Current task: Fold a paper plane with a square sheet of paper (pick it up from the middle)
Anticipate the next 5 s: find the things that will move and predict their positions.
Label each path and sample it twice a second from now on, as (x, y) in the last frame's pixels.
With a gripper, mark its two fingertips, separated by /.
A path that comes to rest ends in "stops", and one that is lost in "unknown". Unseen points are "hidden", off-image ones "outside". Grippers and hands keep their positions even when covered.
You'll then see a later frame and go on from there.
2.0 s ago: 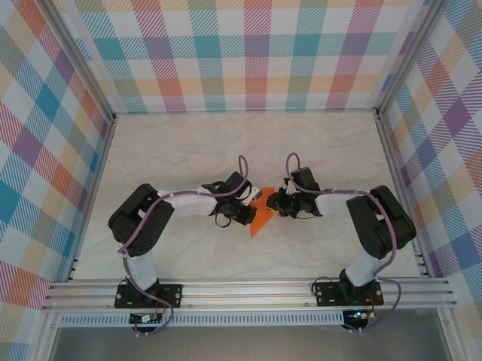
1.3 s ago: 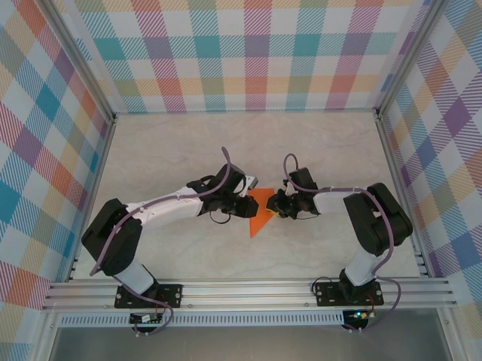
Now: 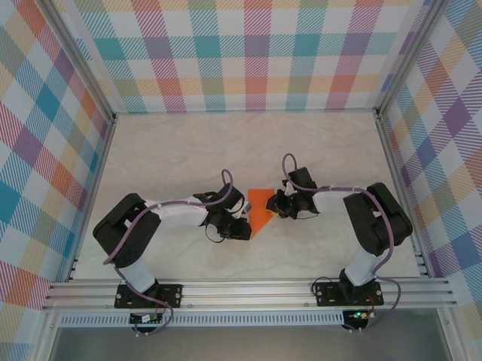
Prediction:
robot's left gripper: (245, 238)/(249, 238) (258, 233)/(262, 233) (249, 241)/(253, 242) (249, 223)/(251, 223) (258, 210)/(258, 210) (255, 213)/(255, 213) (252, 214)/(252, 214) (250, 216)/(250, 216) (245, 213)/(247, 212) (243, 221)/(248, 221) (249, 223)/(259, 224)
robot's right gripper: (267, 209)/(269, 210) (267, 209)/(269, 210) (267, 209)/(269, 211) (269, 197)/(276, 201) (273, 207)/(283, 213) (268, 208)/(278, 215) (264, 207)/(274, 214) (261, 204)/(268, 210) (260, 209)/(266, 212) stops

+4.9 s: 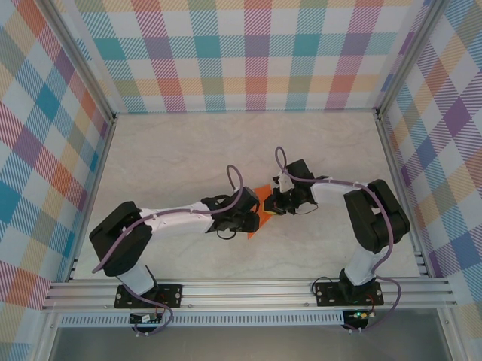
robot's left gripper: (248, 222)/(255, 223) (250, 224)/(261, 227) (248, 224)/(254, 226) (250, 223)/(252, 224) (248, 227)/(248, 227) (246, 227)/(246, 227) stops
robot's right gripper: (263, 211)/(263, 211) (262, 209)/(262, 209) (261, 208)/(262, 208) (261, 207)/(262, 208) (260, 207)/(265, 210) (263, 197)/(271, 200) (250, 207)/(252, 209) (246, 208)/(248, 209) stops

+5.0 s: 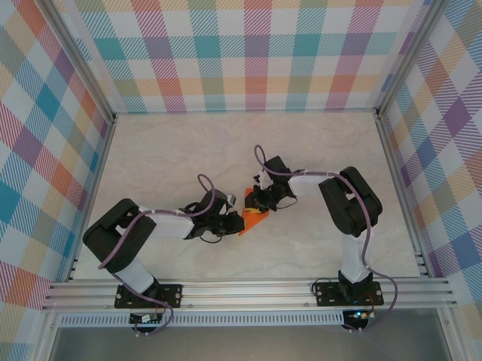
robot's left gripper: (242, 227)/(244, 226) (243, 227)/(243, 227) (241, 227)/(243, 227) (232, 222)/(236, 221) (245, 220)/(247, 219) (244, 226)/(245, 226) (240, 230)/(242, 230) (237, 233)/(239, 233) (230, 236)/(233, 236) (243, 223)/(246, 222) (244, 228)/(247, 228)

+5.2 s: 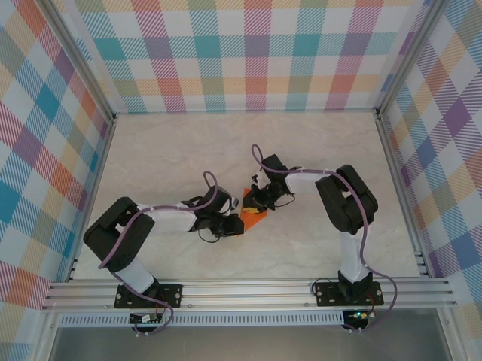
robot's left gripper: (241, 233)/(243, 233) (232, 243)/(235, 242) (243, 220)/(246, 220) (243, 225)/(244, 225) (244, 225)/(244, 225) stops
robot's right gripper: (244, 209)/(246, 210) (243, 209)/(246, 210) (243, 209)/(246, 210) (243, 208)/(246, 209) (252, 186)/(255, 187) (242, 207)/(244, 208) (245, 207)/(248, 209) (251, 195)/(253, 197) (258, 184)/(260, 186) (270, 169)/(274, 171) (250, 200)/(253, 201)

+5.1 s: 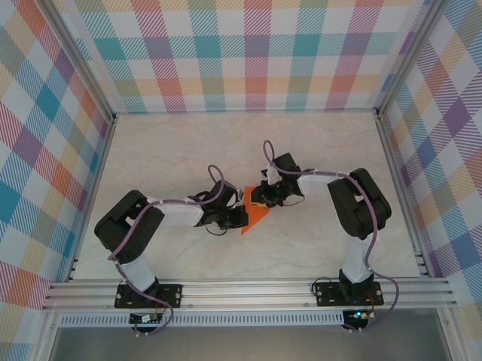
robot's left gripper: (247, 224)/(247, 224) (247, 224)/(247, 224) (247, 224)/(247, 224) (244, 226)/(245, 225) (239, 227)/(241, 227) (235, 220)/(238, 220) (236, 216)/(240, 216) (236, 218)/(240, 218) stops
robot's right gripper: (250, 202)/(254, 203) (257, 192)/(260, 193) (265, 182)/(268, 183) (269, 178)/(277, 181) (271, 195)/(282, 201) (268, 198)/(278, 205) (261, 205)/(272, 212) (259, 208)/(269, 215) stops

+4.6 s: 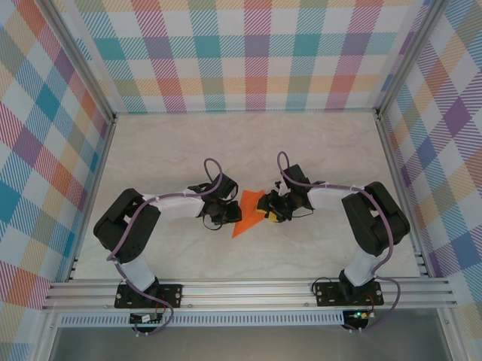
orange folded paper: (250, 210) (250, 210) (250, 210) (250, 209) (250, 208) (252, 205) (254, 201) (265, 209) (263, 217) (248, 219) (246, 219)
robot's left gripper: (236, 220)/(240, 219) (236, 220)/(239, 220) (236, 220)/(239, 220) (237, 221)/(240, 220) (243, 224)/(246, 223) (242, 225)/(245, 224) (235, 222)/(239, 220) (209, 214)/(216, 212) (185, 220)/(197, 215) (190, 228)/(203, 224) (205, 226)/(218, 220)
robot's right gripper: (257, 211)/(265, 216) (257, 212)/(265, 217) (254, 212)/(262, 218) (248, 206)/(257, 213) (246, 205)/(253, 209) (246, 207)/(249, 209) (250, 204)/(250, 205) (283, 196)/(284, 196) (249, 217)/(259, 213) (233, 216)/(257, 211) (259, 209)/(274, 209)

